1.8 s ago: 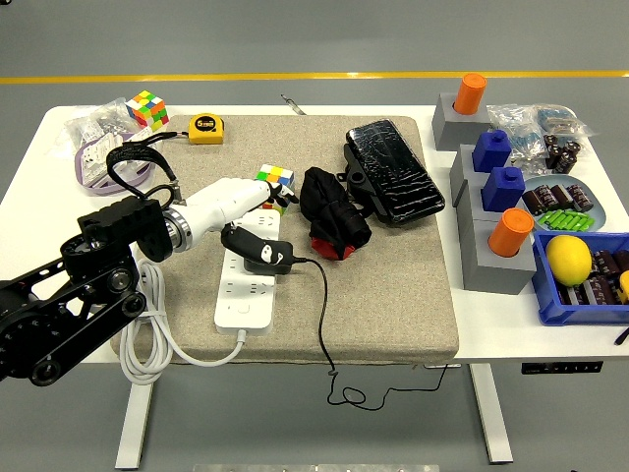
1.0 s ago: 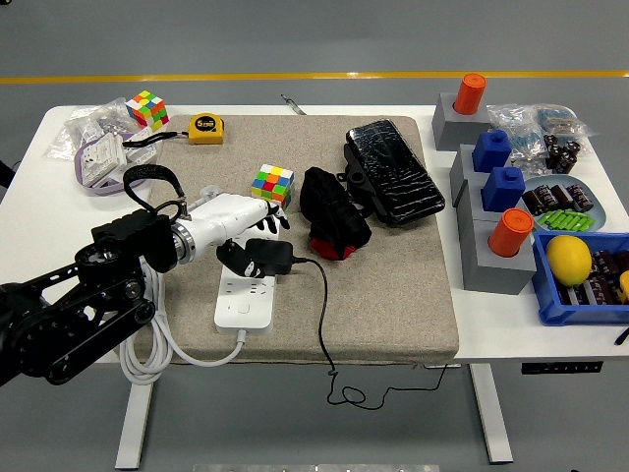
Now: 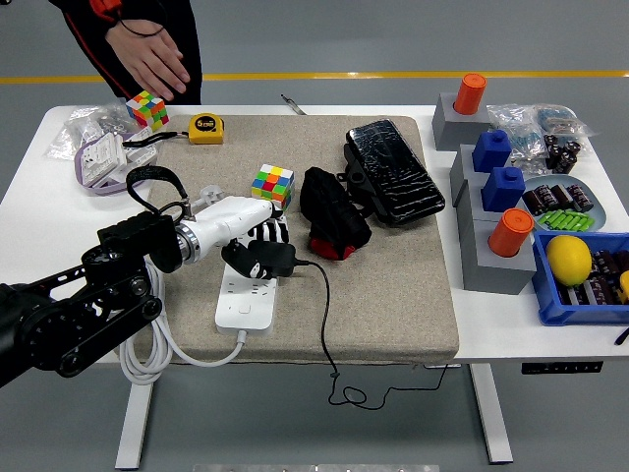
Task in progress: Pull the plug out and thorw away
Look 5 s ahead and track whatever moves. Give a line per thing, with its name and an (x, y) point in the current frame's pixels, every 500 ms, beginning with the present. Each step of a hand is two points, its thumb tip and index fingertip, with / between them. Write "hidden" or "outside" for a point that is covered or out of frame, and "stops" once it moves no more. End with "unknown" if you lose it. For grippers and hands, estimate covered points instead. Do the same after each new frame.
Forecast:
black power adapter plug: (271, 259) (280, 246) (304, 246) (337, 259) (348, 270) (360, 291) (355, 303) stops
white and black robot hand: (269, 276)/(286, 241) (280, 265)/(293, 227) (304, 265)/(317, 222) (335, 279)/(350, 233) (341, 282)/(359, 236) (341, 282)/(367, 218) (313, 264)/(322, 181) (263, 290)/(273, 254) (244, 302)/(255, 288) (236, 309)/(246, 304) (235, 313)/(245, 310)
human hand: (181, 55)/(189, 80) (224, 136)/(232, 165) (251, 185)/(258, 216) stops

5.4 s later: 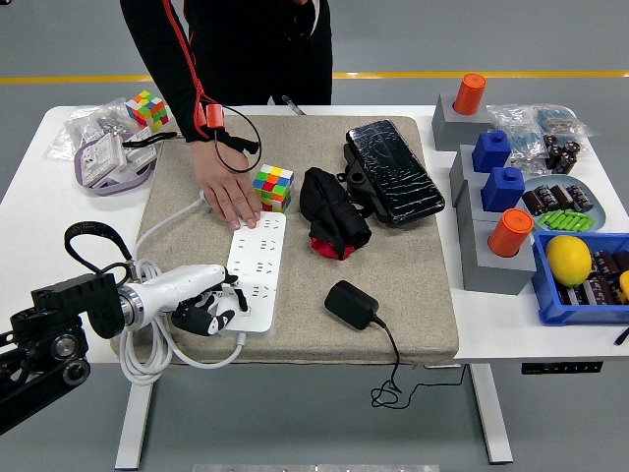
white and black robot hand: (234, 313)/(245, 311) (240, 298)/(252, 295) (251, 257)/(264, 248) (254, 231)/(254, 196) (244, 200)/(227, 151) (237, 177)/(218, 130) (233, 163)/(214, 118) (231, 160)/(210, 114) (227, 160)/(206, 113) (222, 160)/(201, 113) (221, 165)/(201, 118)
human hand: (251, 187)/(259, 218) (251, 187)/(260, 219) (217, 151)/(219, 179) (122, 51)/(116, 61) outside outside outside outside outside outside outside

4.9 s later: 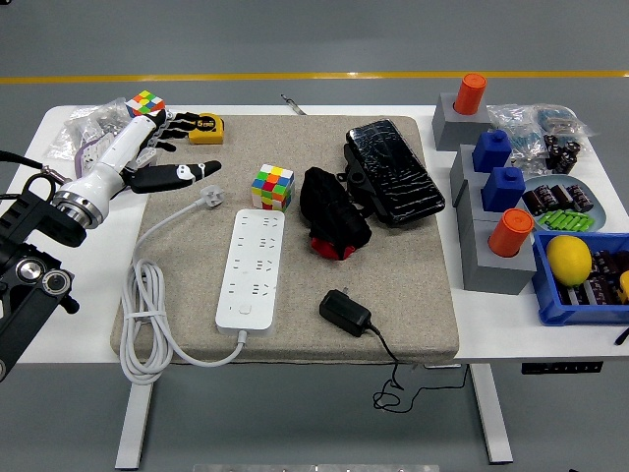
white and black robot hand: (221, 164)/(201, 118) (220, 168)/(200, 122) (217, 172)/(196, 125) (212, 173)/(192, 125) (215, 161)/(194, 114) (216, 151)/(195, 103) (212, 148)/(191, 100) stops

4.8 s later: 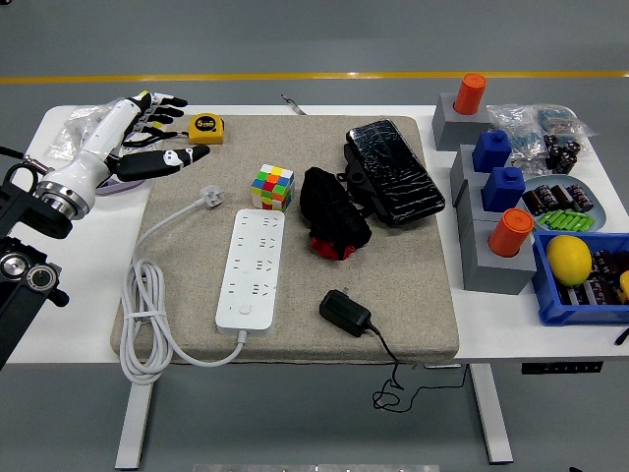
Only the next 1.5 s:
white and black robot hand: (209, 149)/(188, 102) (213, 153)/(192, 106) (216, 157)/(195, 111) (216, 160)/(196, 114)

